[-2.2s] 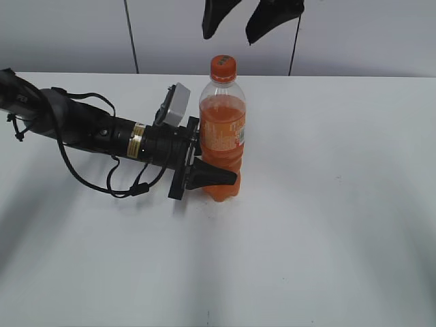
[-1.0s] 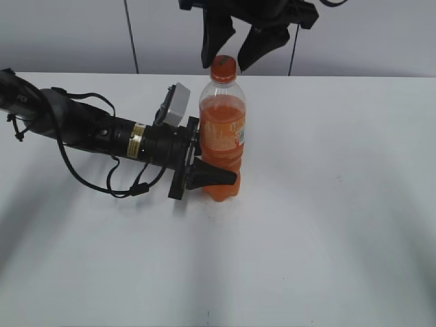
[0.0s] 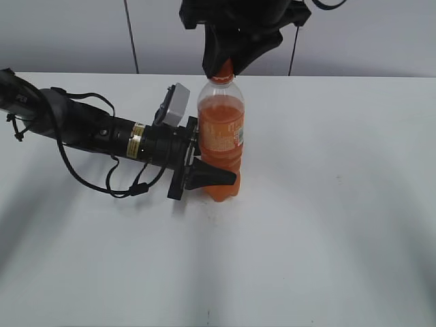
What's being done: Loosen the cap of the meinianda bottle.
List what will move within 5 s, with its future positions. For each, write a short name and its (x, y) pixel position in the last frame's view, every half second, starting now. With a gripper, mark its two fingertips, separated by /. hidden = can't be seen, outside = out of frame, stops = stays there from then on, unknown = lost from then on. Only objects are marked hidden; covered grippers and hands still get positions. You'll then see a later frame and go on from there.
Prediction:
orange bottle cap: (221, 67) (215, 70) (213, 72) (214, 72) (213, 72) (216, 70) (220, 69) (222, 67) stops
robot's right gripper: (209, 76)/(228, 74) (206, 84)/(213, 72) (213, 85)/(211, 69) (218, 85)/(208, 68) (216, 85)/(204, 68) (216, 86)/(204, 68) (214, 88)/(200, 65) (203, 51)/(204, 24) (195, 22)/(229, 25) (214, 34)/(250, 40) (205, 50)/(240, 57)

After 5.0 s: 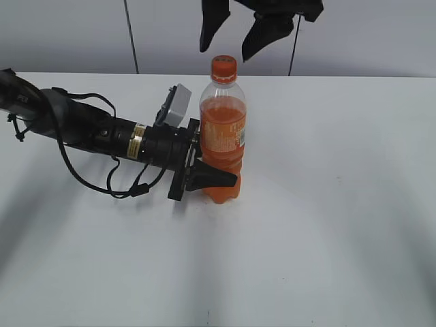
robot's right gripper: (204, 51)/(240, 59) (203, 56)/(238, 63) (204, 71)/(239, 77) (211, 70)/(233, 74) (211, 72)/(232, 73) (215, 75)/(229, 68) (219, 78)/(224, 65) (220, 79)/(218, 63) (220, 79)/(217, 63) (222, 79)/(216, 62) (221, 77)/(209, 61)

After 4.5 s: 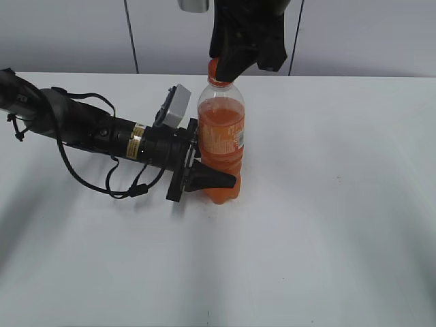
robot's right gripper: (222, 79)/(215, 62) (220, 76)/(209, 60) (217, 69)/(205, 53) (207, 55)/(207, 40) (197, 50)/(229, 44) (205, 41)/(245, 47) (200, 62)/(238, 67) (199, 69)/(237, 73) (210, 70)/(234, 72) (212, 70)/(232, 70) (215, 75)/(225, 64)

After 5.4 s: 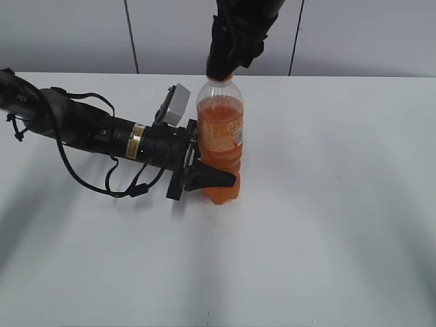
orange bottle cap: (220, 65) (220, 50) (236, 34) (309, 53) (377, 111) (385, 169) (381, 193) (373, 195) (368, 196) stops
robot's left gripper: (242, 162)/(240, 179) (242, 162)/(240, 179) (242, 162)/(240, 179) (242, 162)/(240, 179) (242, 162)/(240, 179) (242, 162)/(240, 179) (242, 162)/(240, 179) (242, 162)/(240, 179) (242, 162)/(240, 179) (243, 161)/(240, 180) (242, 147)/(238, 176)
robot's right gripper: (214, 78)/(215, 63) (216, 71)/(214, 55) (225, 44)/(228, 28) (298, 37)/(311, 30) (365, 115)/(381, 114) (375, 170)/(391, 172) (371, 194)/(387, 196) (370, 197)/(386, 199) (361, 195)/(391, 200) (355, 184)/(384, 191) (355, 149)/(385, 156)

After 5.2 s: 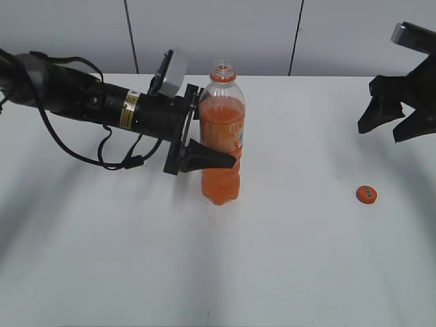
robot's left gripper: (244, 127)/(240, 157) (247, 63)/(243, 98) (242, 8)/(241, 45) outside/(188, 10) outside outside (59, 24)/(94, 12) (70, 70)/(107, 64) (74, 103)/(112, 96) (59, 101)/(100, 96) (19, 119)/(64, 118)
robot's right gripper: (360, 133)/(390, 139) (372, 104)/(403, 111) (386, 70)/(418, 76) (400, 71)/(434, 74) (403, 81)/outside (422, 66)/outside (426, 48)/outside (425, 47)/outside (434, 60)/outside outside outside

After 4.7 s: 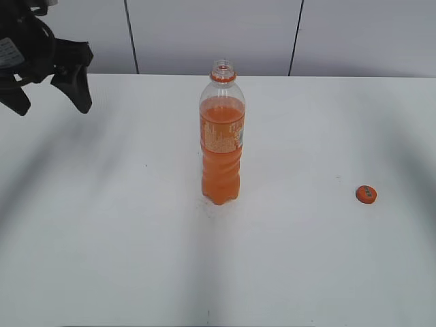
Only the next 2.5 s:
robot's left gripper: (44, 106)/(86, 105) outside/(36, 136) outside outside stops

